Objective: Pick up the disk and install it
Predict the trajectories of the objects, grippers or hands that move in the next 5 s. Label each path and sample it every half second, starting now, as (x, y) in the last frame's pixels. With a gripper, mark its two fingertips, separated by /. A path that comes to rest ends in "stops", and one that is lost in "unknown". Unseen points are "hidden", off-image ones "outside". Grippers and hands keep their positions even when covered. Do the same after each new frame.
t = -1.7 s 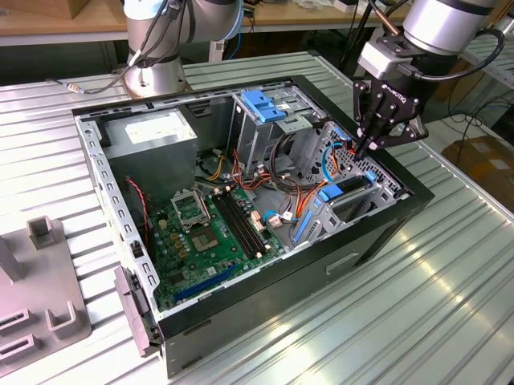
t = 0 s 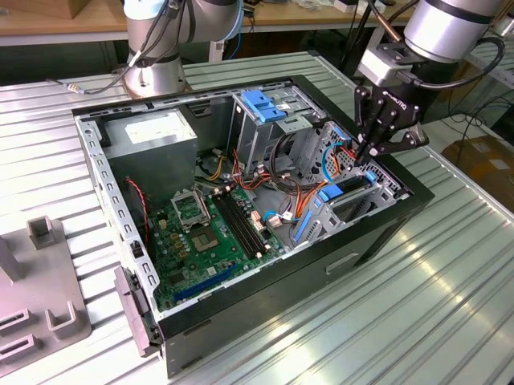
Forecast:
black SATA power connector: (357, 165) (356, 168) (356, 171) (355, 172) stops
gripper: (362, 157)/(365, 160) (361, 160)/(363, 162) (360, 163)/(363, 166) (360, 164)/(363, 167) (360, 165)/(362, 167) (360, 165)/(363, 167) (361, 166)/(364, 169) (360, 167)/(363, 170) stops

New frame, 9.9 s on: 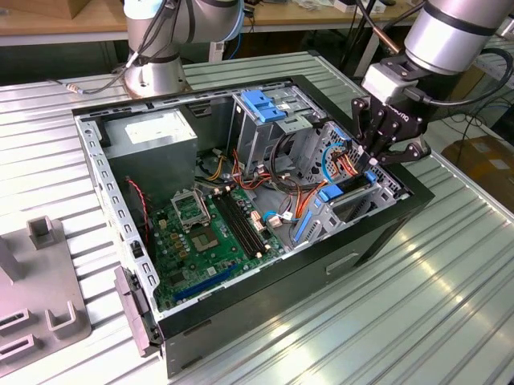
gripper: (362, 167)/(365, 170) (364, 168)/(364, 168) (364, 168)/(364, 168) (364, 168)/(364, 168) (365, 166)/(365, 166) (371, 156)/(371, 156) (372, 152)/(372, 152) (366, 149)/(366, 149) (361, 146)/(361, 146) (354, 138)/(354, 138) (345, 130)/(345, 130)

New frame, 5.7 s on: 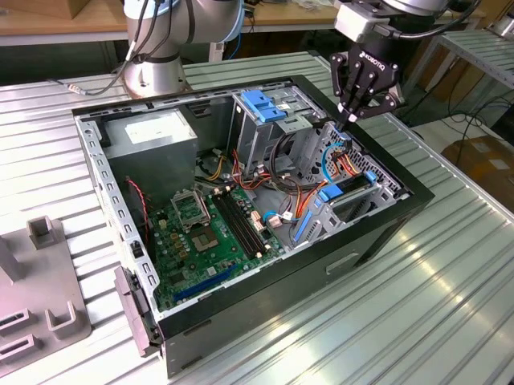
blue SATA cable connector: (347, 145) (347, 145) (347, 145) (347, 145) (346, 147) (346, 150) (347, 153) (348, 156) (349, 159) (349, 163) (345, 168)
gripper: (344, 129)/(344, 129) (346, 131)/(347, 131) (347, 132)/(356, 139) (349, 136)/(359, 143) (345, 138)/(355, 144) (350, 144)/(353, 146) (353, 148)/(354, 148) (351, 149)/(358, 153) (353, 153)/(356, 154) (354, 156)/(357, 158) (349, 163)/(352, 164)

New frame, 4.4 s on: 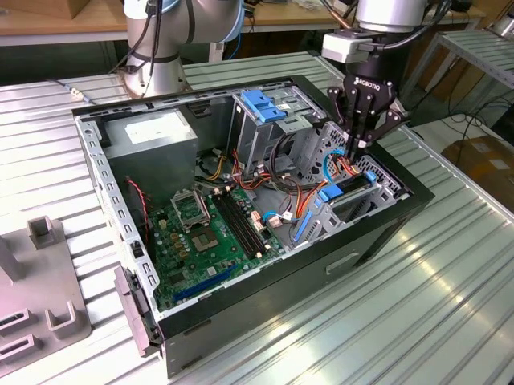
blue SATA cable connector: (349, 162) (346, 167) (347, 173) (347, 176) (346, 178) (347, 179) stops
gripper: (353, 155)/(356, 156) (349, 161)/(352, 163) (350, 168)/(353, 170) (350, 171)/(353, 173) (349, 171)/(352, 173) stops

